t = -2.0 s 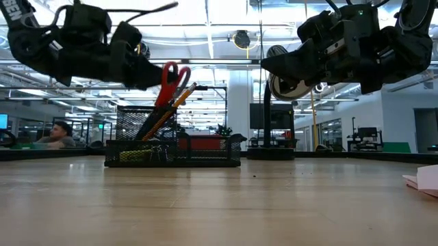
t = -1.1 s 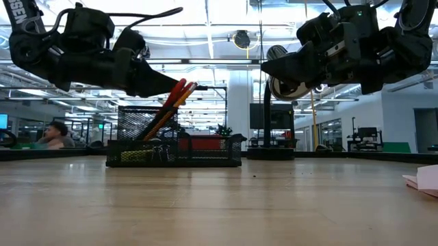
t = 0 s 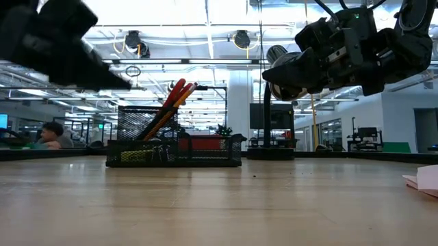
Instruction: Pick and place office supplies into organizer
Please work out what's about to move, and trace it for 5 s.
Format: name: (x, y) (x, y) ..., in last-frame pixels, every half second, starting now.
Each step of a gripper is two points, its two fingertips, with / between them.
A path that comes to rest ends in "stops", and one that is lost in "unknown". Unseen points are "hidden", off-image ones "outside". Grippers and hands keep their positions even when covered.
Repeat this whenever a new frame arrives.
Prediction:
pink sticky note pad with patterned back: (431, 178) (431, 178) (431, 178) (431, 178) (431, 178) (418, 182) (397, 187) (361, 189) (287, 175) stops
salmon sticky note pad: (426, 183) (426, 183) (426, 183) (426, 183) (426, 183) (417, 187) (402, 193) (373, 194) (305, 179) stops
pale pink sticky note pad: (426, 189) (426, 189) (426, 189) (426, 189) (426, 189) (418, 193) (403, 198) (374, 200) (305, 186) stops
robot's left gripper: (131, 84)/(130, 84) (123, 140)/(123, 140) (124, 150)/(124, 150) (135, 103)/(135, 103) (151, 108)/(151, 108) (167, 125)/(167, 125) (172, 118)/(172, 118) (170, 120)/(169, 119) (177, 119)/(176, 118) (184, 121)/(183, 119) (199, 124)/(201, 116)
robot's right gripper: (264, 74)/(264, 74) (263, 71)/(263, 71) (263, 72)/(263, 72) (278, 74)/(278, 74) (318, 84)/(317, 84) outside outside (346, 180)/(346, 180) (261, 127)/(261, 127) (348, 140)/(322, 130) (357, 168)/(314, 133)

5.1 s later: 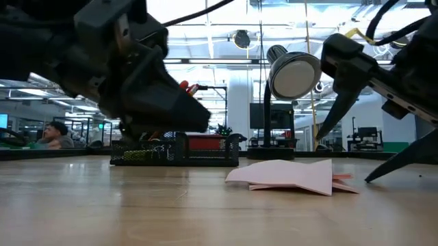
pink sticky note pad with patterned back: (287, 175) (276, 175) (271, 176) (266, 177) (260, 178) (260, 178) (263, 177) (266, 176) (268, 175) stops
salmon sticky note pad: (305, 179) (293, 179) (286, 179) (279, 179) (272, 179) stops
pale pink sticky note pad: (305, 186) (290, 185) (284, 185) (277, 184) (271, 184) stops
robot's left gripper: (207, 124)/(209, 116) (265, 151)/(272, 146) (254, 167)/(261, 163) (249, 172)/(255, 169) (244, 176)/(250, 174) (247, 171)/(253, 170) (249, 169)/(256, 167) (256, 160)/(263, 157) (265, 150)/(271, 148) (251, 119)/(252, 113) (229, 192)/(228, 194)
robot's right gripper: (368, 175)/(321, 139) (354, 212)/(315, 171) (352, 208)/(316, 168) (331, 193)/(302, 157) (375, 182)/(330, 159) (350, 183)/(327, 186) (340, 196)/(320, 193) (336, 186)/(317, 195) (334, 183)/(316, 195) (341, 183)/(322, 197) (334, 179)/(316, 193)

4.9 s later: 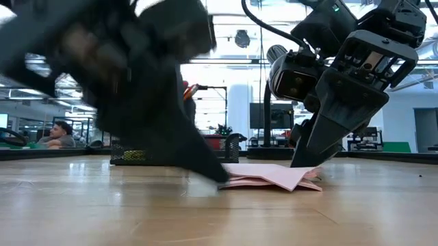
pink sticky note pad with patterned back: (268, 174) (269, 166) (270, 157) (269, 158) (264, 169) (265, 163) (275, 158) (293, 156) (304, 152) (315, 147) (309, 140)
salmon sticky note pad: (274, 178) (273, 173) (272, 168) (267, 168) (260, 173) stops
pale pink sticky note pad: (270, 184) (270, 179) (269, 174) (265, 173) (258, 178) stops
robot's left gripper: (228, 178)/(227, 178) (253, 182)/(255, 183) (250, 184)/(253, 185) (244, 193)/(244, 193) (245, 191)/(246, 192) (235, 192)/(237, 195) (246, 180)/(249, 182) (268, 155)/(273, 154) (277, 143)/(284, 138) (293, 116)/(301, 107) (293, 116)/(300, 108)
robot's right gripper: (334, 179)/(316, 193) (336, 179)/(317, 193) (319, 167)/(302, 183) (304, 161)/(287, 175) (293, 161)/(275, 169) (292, 161)/(272, 164) (310, 162)/(282, 165) (303, 117)/(274, 118) (339, 104)/(309, 94) (333, 130)/(312, 124) (316, 134)/(305, 128)

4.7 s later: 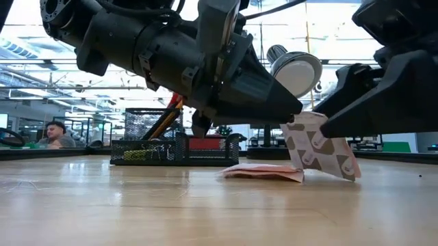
pink sticky note pad with patterned back: (320, 146) (303, 137) (285, 128) (254, 100) (228, 107) (215, 113) (206, 131) (204, 140) (203, 145) (204, 149) (204, 152)
robot's left gripper: (293, 115)/(301, 106) (292, 117)/(300, 110) (299, 100)/(304, 87) (224, 25)/outside (209, 6)/outside outside outside outside outside outside outside
robot's right gripper: (321, 132)/(305, 124) (315, 140)/(311, 137) (307, 117)/(307, 117) (263, 81)/(263, 81) (235, 89)/(235, 89) (224, 100)/(224, 100) (209, 112)/(209, 112) (213, 125)/(213, 125) (213, 135)/(212, 125) (209, 126)/(207, 114) (209, 132)/(208, 122)

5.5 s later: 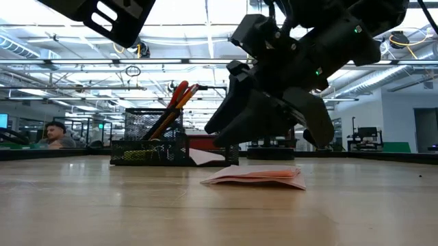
salmon sticky note pad: (257, 173) (257, 173) (257, 173) (259, 173) (262, 172) (266, 163) (266, 168) (267, 173) (282, 172) (289, 161) (284, 137)
pale pink sticky note pad: (256, 180) (256, 180) (256, 180) (258, 180) (261, 180) (266, 180) (267, 180) (268, 180) (284, 184) (294, 184) (298, 178)
robot's left gripper: outside outside (245, 124)/(251, 116) (213, 171)/(220, 169) (216, 175)/(224, 172) (224, 172)/(231, 168) (222, 173)/(230, 170) (224, 172)/(231, 169) (240, 173)/(249, 167) (253, 188)/(263, 183) (254, 186)/(262, 181)
robot's right gripper: (217, 143)/(211, 131) (270, 114)/(243, 106) (331, 162)/(302, 141) (336, 176)/(310, 155) (330, 189)/(303, 164) (325, 215)/(301, 188) (327, 197)/(303, 168) (368, 217)/(330, 183) (333, 222)/(306, 193) (335, 231)/(308, 202) (314, 209)/(313, 207)

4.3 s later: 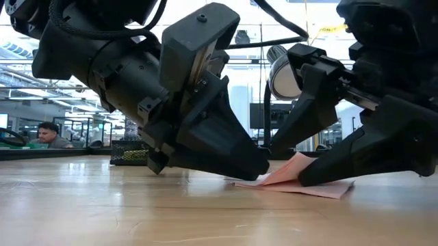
salmon sticky note pad: (291, 171) (286, 146) (281, 122) (271, 103) (240, 104) (220, 117) (212, 132) (210, 137) stops
pale pink sticky note pad: (293, 186) (297, 181) (300, 175) (303, 171) stops
robot's left gripper: (252, 188)/(261, 183) (254, 185)/(262, 180) (209, 179)/(211, 174) (168, 144)/(168, 140) (164, 131)/(163, 125) (156, 66)/(152, 53) (151, 72)/(147, 61) stops
robot's right gripper: (334, 230)/(306, 200) (326, 223)/(311, 206) (296, 147)/(295, 146) (278, 89)/(278, 88) (237, 91)/(237, 91) (220, 118)/(220, 118) (216, 125)/(216, 125) (214, 132)/(214, 131) (215, 136)/(213, 127) (217, 120)/(214, 108) (213, 104)/(213, 104)

